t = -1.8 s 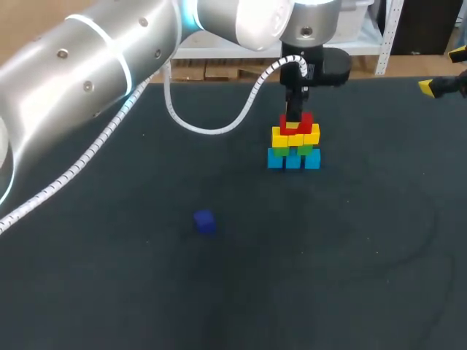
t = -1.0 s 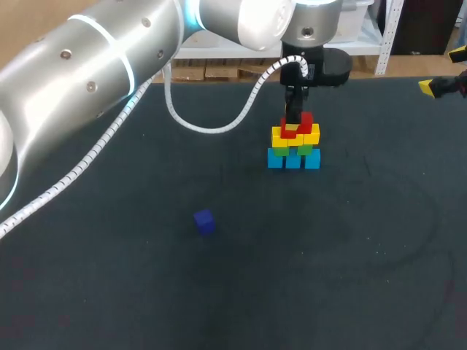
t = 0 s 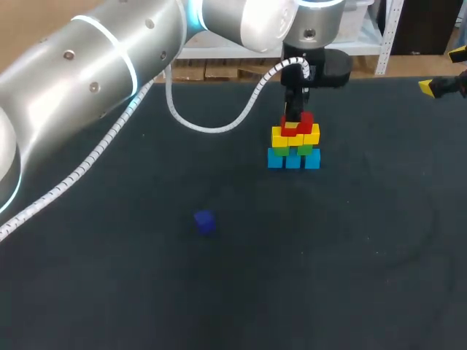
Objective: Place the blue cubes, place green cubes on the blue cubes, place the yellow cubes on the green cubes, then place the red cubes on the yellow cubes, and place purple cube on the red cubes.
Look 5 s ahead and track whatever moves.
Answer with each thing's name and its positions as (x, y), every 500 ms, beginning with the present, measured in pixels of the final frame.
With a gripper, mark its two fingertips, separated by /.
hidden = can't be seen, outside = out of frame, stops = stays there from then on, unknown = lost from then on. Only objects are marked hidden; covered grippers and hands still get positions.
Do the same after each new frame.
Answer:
purple cube: (204, 222) (204, 222) (204, 222) (204, 222) (204, 222) (204, 222) (204, 222) (204, 222) (204, 222) (204, 220) (211, 183)
robot's left gripper: (291, 114)/(291, 124) (290, 114)/(291, 124) (290, 110)/(291, 128) (278, 94)/(284, 126) (238, 106)/(250, 140) (204, 139)/(223, 176) (188, 175)/(214, 211) (185, 194)/(210, 228) (194, 200)/(215, 231) (197, 206)/(210, 226) (211, 180)/(216, 193)

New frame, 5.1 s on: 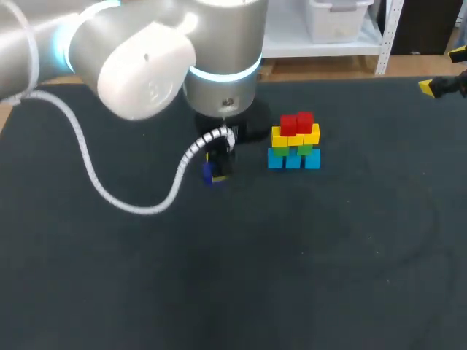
purple cube: (212, 174) (243, 144) (274, 114) (292, 101) (294, 106) (296, 109) (296, 111) (297, 113) stops
robot's left gripper: (213, 165)/(217, 178) (253, 104)/(250, 118) (290, 100)/(287, 113) (298, 92)/(296, 103) (300, 95)/(299, 106) (302, 102)/(301, 112) (301, 104)/(301, 114) (302, 105)/(302, 115) (302, 104)/(302, 117) (303, 102)/(303, 115) (292, 82)/(293, 94)

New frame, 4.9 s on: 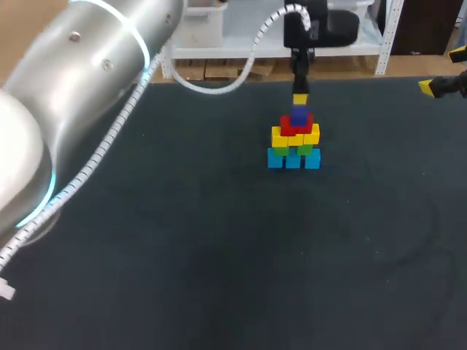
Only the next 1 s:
robot's left gripper: (299, 88)/(299, 100) (258, 72)/(261, 84) (207, 82)/(215, 94)

